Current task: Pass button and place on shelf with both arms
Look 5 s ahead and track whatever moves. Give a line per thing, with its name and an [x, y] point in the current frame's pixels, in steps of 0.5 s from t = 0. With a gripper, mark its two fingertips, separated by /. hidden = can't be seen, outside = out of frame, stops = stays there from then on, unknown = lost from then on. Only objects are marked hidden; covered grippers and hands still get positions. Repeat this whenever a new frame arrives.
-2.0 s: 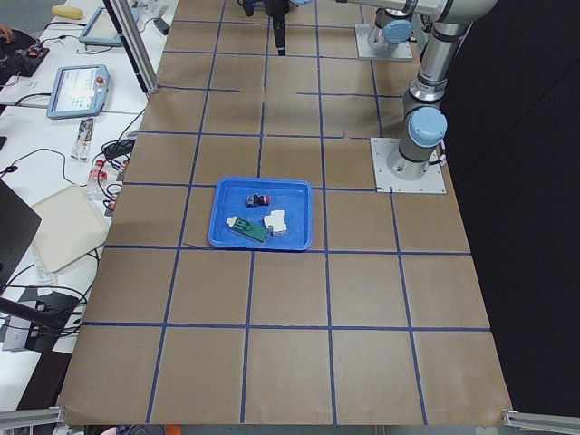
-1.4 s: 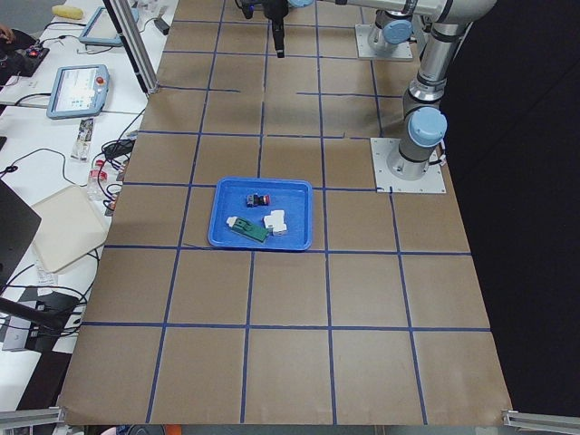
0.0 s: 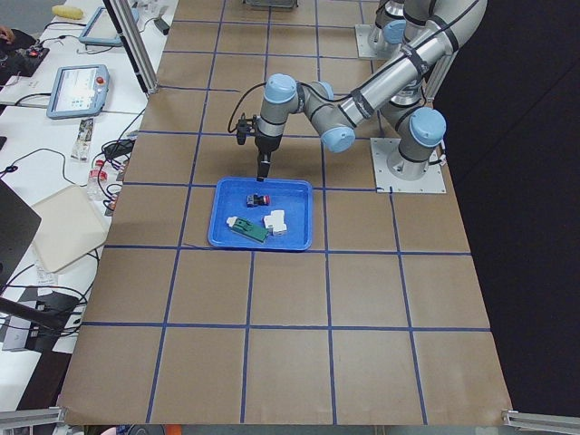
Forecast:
black button with red cap: [258, 200] [258, 200] [258, 200] [258, 200] [258, 200] [258, 200] [258, 200] [256, 197] [254, 195] [250, 185] [227, 138]
robot's left gripper: [260, 181]/[260, 162] [261, 198]/[259, 178] [261, 204]/[261, 184] [262, 207]/[263, 187] [264, 211]/[264, 193] [266, 214]/[265, 196] [264, 211]/[264, 193] [265, 211]/[265, 195] [267, 208]/[267, 199] [257, 196]/[257, 187] [238, 148]/[240, 138]

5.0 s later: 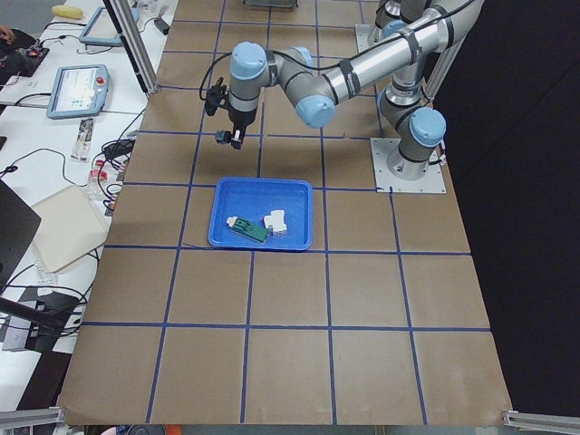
black button with red cap: [227, 138] [233, 90] hidden hidden hidden hidden hidden hidden hidden hidden hidden
robot's left gripper: [238, 148]/[240, 138] [229, 94]/[238, 88] [240, 58]/[251, 57] [252, 46]/[263, 48] [258, 45]/[269, 46] stops
robot's right gripper: outside outside outside outside [257, 1]/outside [248, 18]/[261, 14] [242, 22]/[263, 21] [251, 25]/[274, 22] [254, 25]/[277, 22] [254, 29]/[277, 26] [250, 31]/[274, 30]

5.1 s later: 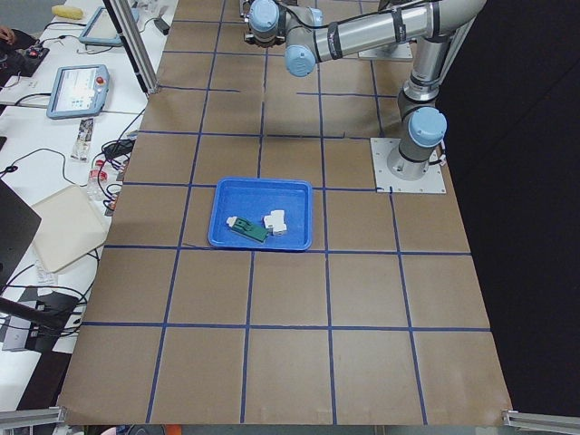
robot's left gripper: [261, 45]/[271, 45] [261, 45]/[271, 45] [258, 44]/[270, 45] [248, 42]/[271, 45] [246, 41]/[270, 43] [241, 40]/[266, 37] [243, 42]/[268, 34] [247, 52]/[270, 41] [252, 57]/[270, 40] [254, 70]/[261, 50] [253, 71]/[256, 52]
robot's right gripper: [251, 32]/[275, 31] [258, 34]/[270, 34] [258, 33]/[269, 33] [258, 33]/[269, 33] [255, 29]/[265, 30] [259, 21]/[267, 20] outside outside outside outside outside

